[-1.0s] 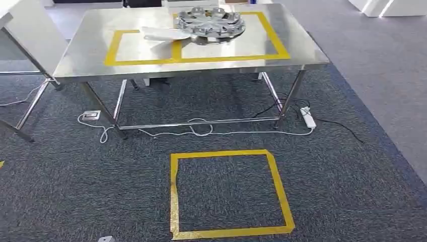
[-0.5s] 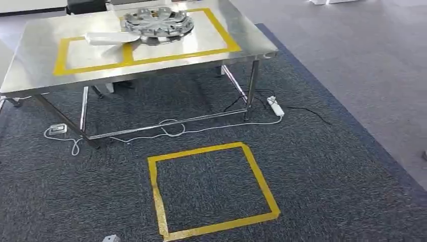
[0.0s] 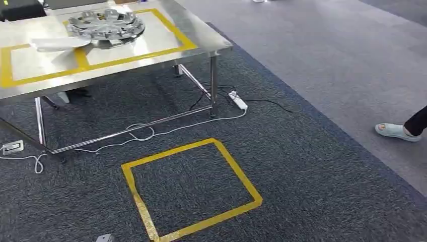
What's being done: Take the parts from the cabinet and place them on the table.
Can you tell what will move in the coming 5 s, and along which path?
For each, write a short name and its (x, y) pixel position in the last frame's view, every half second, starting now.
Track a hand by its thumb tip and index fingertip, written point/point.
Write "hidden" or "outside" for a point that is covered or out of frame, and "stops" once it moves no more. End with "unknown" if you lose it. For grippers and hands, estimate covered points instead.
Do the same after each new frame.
human hand on the left: outside outside (396, 34)/(392, 36) (319, 30)/(316, 31) (260, 27)/(257, 28) (202, 23)/(198, 25) (141, 24)/(138, 26) (78, 31)/(75, 34) outside outside outside
human hand on the right: outside outside outside (412, 51)/(414, 57) (348, 39)/(351, 44) (285, 28)/(288, 32) (223, 22)/(226, 26) (162, 24)/(166, 28) (105, 30)/(109, 34) outside outside

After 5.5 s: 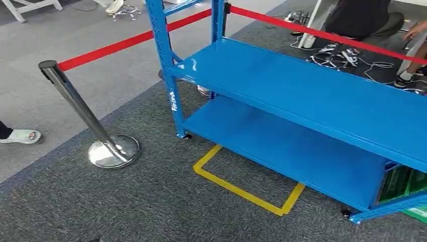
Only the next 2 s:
second person's hand: (410, 36)/(404, 38) (346, 22)/(340, 24) (301, 13)/(296, 15) (286, 11)/(281, 13) (274, 9)/(269, 12)

